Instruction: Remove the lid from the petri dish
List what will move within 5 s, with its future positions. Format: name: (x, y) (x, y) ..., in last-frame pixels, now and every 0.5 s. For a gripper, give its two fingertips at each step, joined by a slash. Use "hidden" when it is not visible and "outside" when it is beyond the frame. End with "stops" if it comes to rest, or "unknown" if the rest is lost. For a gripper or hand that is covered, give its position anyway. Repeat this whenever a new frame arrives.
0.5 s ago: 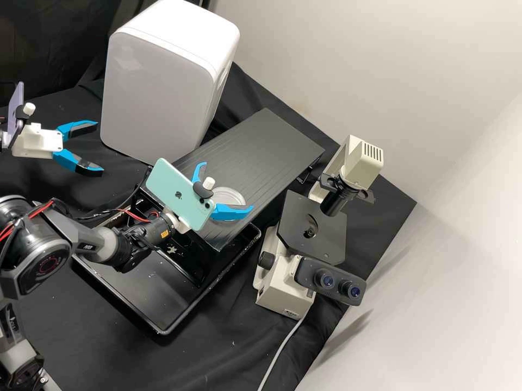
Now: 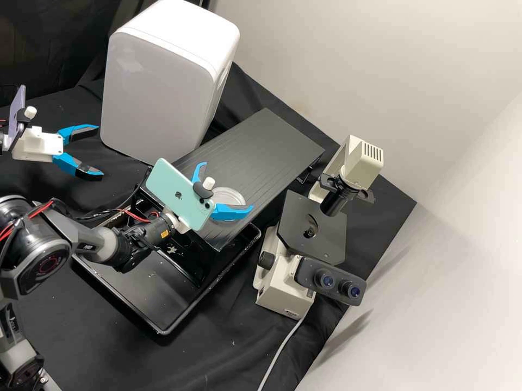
clear petri dish lid: (226, 203) (226, 203) (226, 203) (226, 203) (226, 203) (226, 203) (226, 203) (226, 203) (225, 201) (226, 197) (217, 187)
robot's right gripper: (250, 211)/(204, 166) (250, 233)/(207, 185) (247, 227)/(203, 182) (246, 213)/(216, 182) (246, 214)/(215, 183) (245, 214)/(215, 184) (245, 211)/(214, 179) (233, 195)/(199, 166) (227, 193)/(194, 166) (222, 191)/(188, 165) (225, 197)/(175, 161)

